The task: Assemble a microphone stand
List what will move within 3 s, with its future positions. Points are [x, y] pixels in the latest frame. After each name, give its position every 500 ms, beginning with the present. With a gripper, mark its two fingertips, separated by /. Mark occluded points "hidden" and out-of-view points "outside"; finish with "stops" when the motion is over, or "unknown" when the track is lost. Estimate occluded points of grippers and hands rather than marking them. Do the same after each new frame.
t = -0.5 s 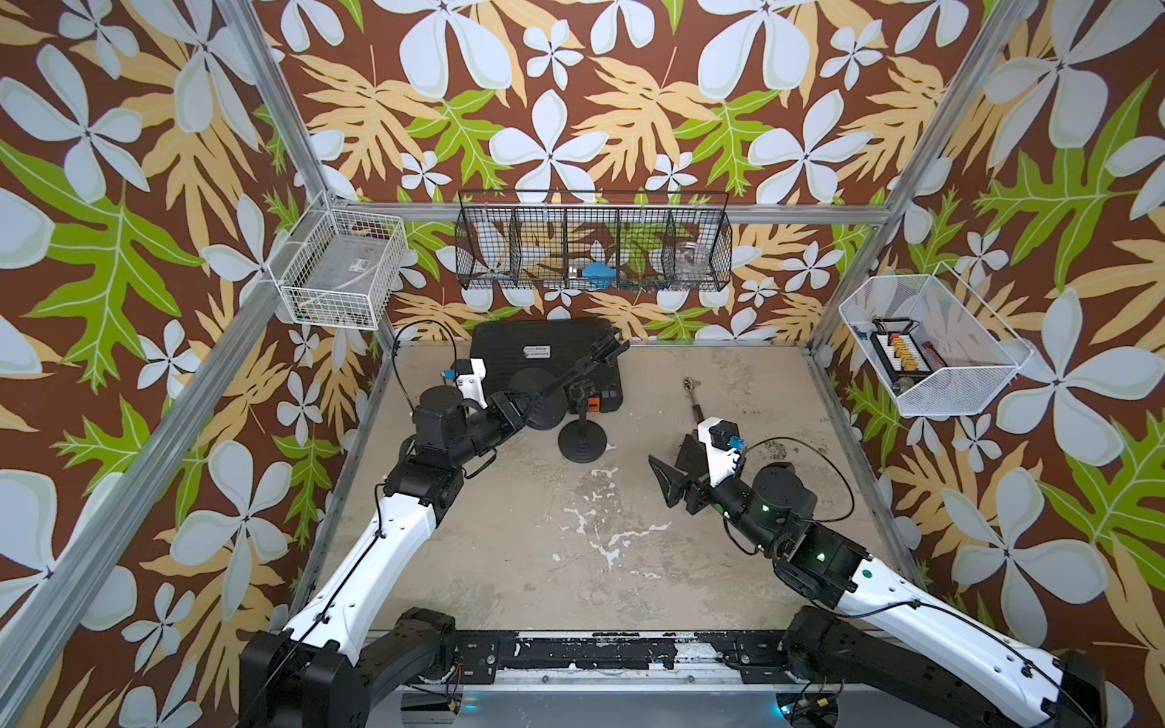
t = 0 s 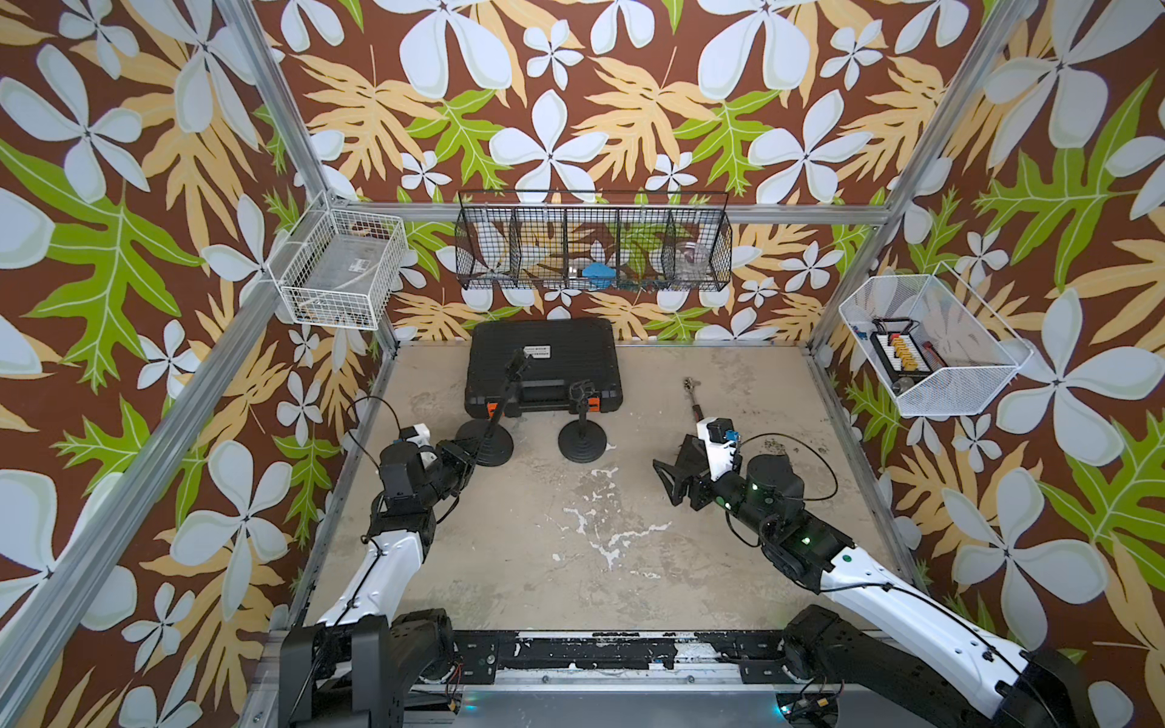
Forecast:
black round-base microphone stand: [492, 422] [495, 431] [499, 440] [499, 447] [495, 451] stops
robot's left gripper: [481, 444]/[482, 438] [489, 461]/[490, 456] [491, 467]/[492, 461] [482, 470]/[488, 454] [459, 479]/[471, 463] [415, 463]/[437, 450] [435, 450]/[462, 444]
robot's right gripper: [654, 462]/[692, 441] [651, 463]/[686, 442] [651, 459]/[687, 439] [657, 454]/[695, 437] [697, 440]/[739, 433] [739, 436]/[783, 439] [736, 443]/[780, 442]

